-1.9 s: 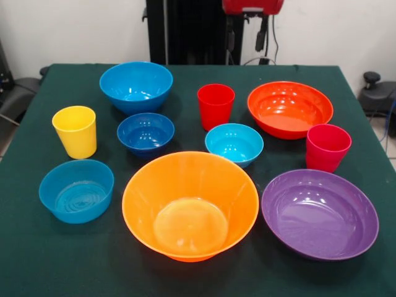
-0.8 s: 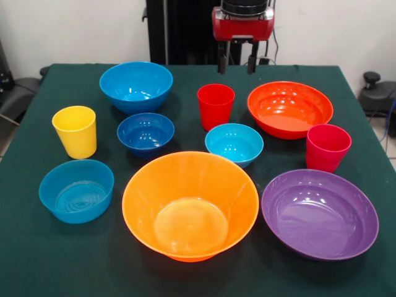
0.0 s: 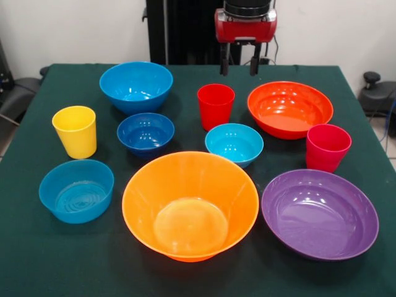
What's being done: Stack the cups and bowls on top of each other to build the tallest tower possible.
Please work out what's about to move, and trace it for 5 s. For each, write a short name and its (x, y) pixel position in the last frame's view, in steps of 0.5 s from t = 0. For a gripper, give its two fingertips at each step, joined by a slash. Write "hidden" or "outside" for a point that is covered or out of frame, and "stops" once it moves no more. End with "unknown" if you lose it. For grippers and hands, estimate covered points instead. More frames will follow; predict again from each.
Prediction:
gripper: (252, 74)/(230, 74) (252, 78)/(231, 78) (252, 79)/(231, 79) (252, 79)/(231, 79) (253, 78)/(231, 78) (257, 76)/(235, 75) (264, 71)/(242, 70) (259, 74)/(237, 73) (260, 73)/(238, 73) (263, 72)/(241, 71) (266, 74)/(244, 73)

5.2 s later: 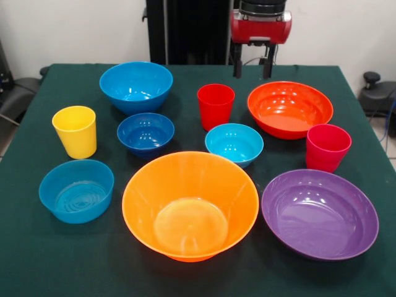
small light blue bowl: (234, 145) (234, 145) (234, 145) (234, 145) (234, 151) (234, 155) stops
red cup: (215, 107) (215, 107) (216, 107) (229, 104) (236, 116) (240, 123) stops
gripper: (265, 77)/(243, 76) (259, 88)/(239, 87) (258, 91)/(238, 91) (264, 107)/(244, 106) (264, 132)/(244, 131) (264, 137)/(243, 136) (264, 136)/(244, 135) (269, 127)/(247, 126) (275, 103)/(253, 102) (272, 115)/(250, 114) (264, 126)/(242, 125)

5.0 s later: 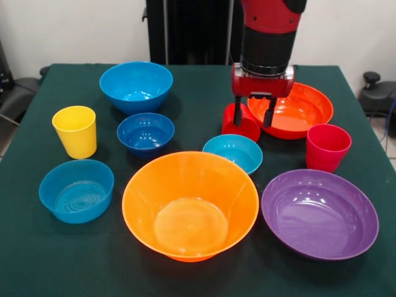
small light blue bowl: (233, 155) (233, 155) (233, 155) (235, 154) (240, 151) (237, 151) (230, 155) (231, 159) (238, 154) (242, 143) (244, 132)
red cup: (241, 124) (241, 124) (241, 124) (241, 124) (241, 124) (237, 123) (228, 120) (217, 120) (202, 117) (185, 113) (174, 110)
large orange bowl: (190, 206) (190, 206) (190, 206) (190, 206) (190, 206) (190, 206) (190, 206) (189, 212) (187, 220) stops
gripper: (264, 126)/(242, 125) (264, 136)/(242, 134) (271, 142)/(249, 141) (273, 145)/(251, 144) (271, 148)/(250, 148) (263, 160)/(249, 160) (259, 164)/(253, 164) (259, 162)/(257, 162) (268, 142)/(268, 142) (272, 133)/(272, 133) (271, 121)/(271, 121)

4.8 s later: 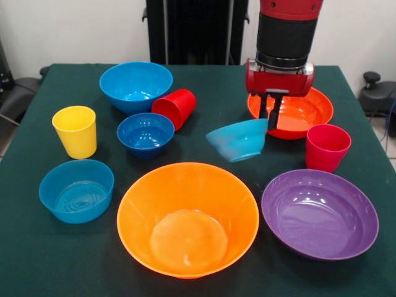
small light blue bowl: (239, 140) (252, 120) (268, 118) (280, 129) (298, 164) (324, 195) (326, 211) (325, 212) (314, 216) (308, 218) (308, 218)
gripper: (269, 129)/(269, 129) (283, 106)/(283, 106) (303, 100)/(303, 100) (312, 112)/(312, 112) (338, 151)/(338, 151) (367, 183)/(367, 183) (363, 191)/(363, 191) (376, 198)/(345, 194) (375, 202)/(343, 198) (371, 202)/(340, 198) (354, 177)/(322, 173)

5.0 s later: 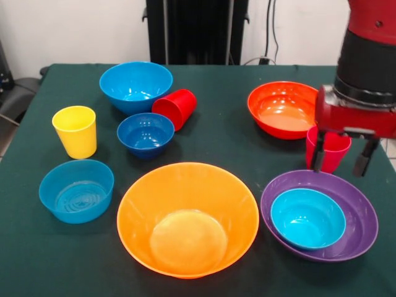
gripper: (351, 174)/(319, 170) (308, 147)/(276, 141) (291, 137)/(259, 131) (285, 140)/(255, 135) (288, 140)/(260, 136) (290, 142)/(261, 138) (294, 136)/(267, 132) (304, 131)/(277, 127) (306, 127)/(280, 124) (313, 119)/(287, 117) (327, 105)/(301, 103)

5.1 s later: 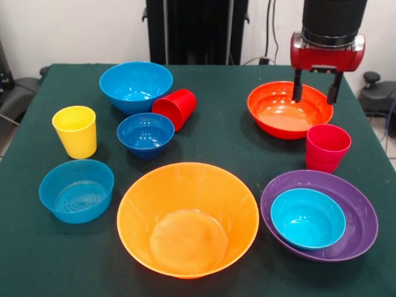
gripper: (328, 104)/(303, 102) (338, 102)/(312, 101) (329, 123)/(305, 121) (322, 132)/(300, 130) (334, 123)/(312, 121) (355, 102)/(329, 99) (362, 89)/(335, 86) (345, 82)/(321, 79) (339, 80)/(316, 77) (333, 98)/(311, 95) (328, 112)/(307, 108)

